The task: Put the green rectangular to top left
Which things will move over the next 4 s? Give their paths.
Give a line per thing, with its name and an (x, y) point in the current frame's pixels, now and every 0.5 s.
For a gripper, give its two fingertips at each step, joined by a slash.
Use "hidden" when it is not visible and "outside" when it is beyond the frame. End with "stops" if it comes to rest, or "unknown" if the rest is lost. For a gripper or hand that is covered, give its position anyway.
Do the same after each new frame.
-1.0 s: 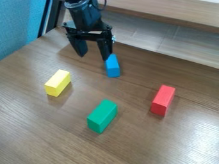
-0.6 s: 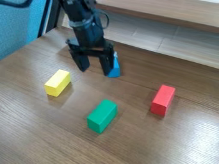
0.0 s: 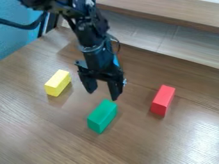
green rectangular block: (102, 116) (102, 117) (102, 119) (93, 91) (81, 73) (66, 71) (52, 69) (53, 72) (54, 75)
black robot gripper: (91, 93)/(114, 100) (90, 111)/(112, 121) (90, 125)/(107, 133) (82, 98)/(99, 105) (71, 82)/(88, 86) (56, 80)/(73, 83) (41, 78)/(57, 80) (40, 77)/(59, 79) (39, 76)/(61, 77)

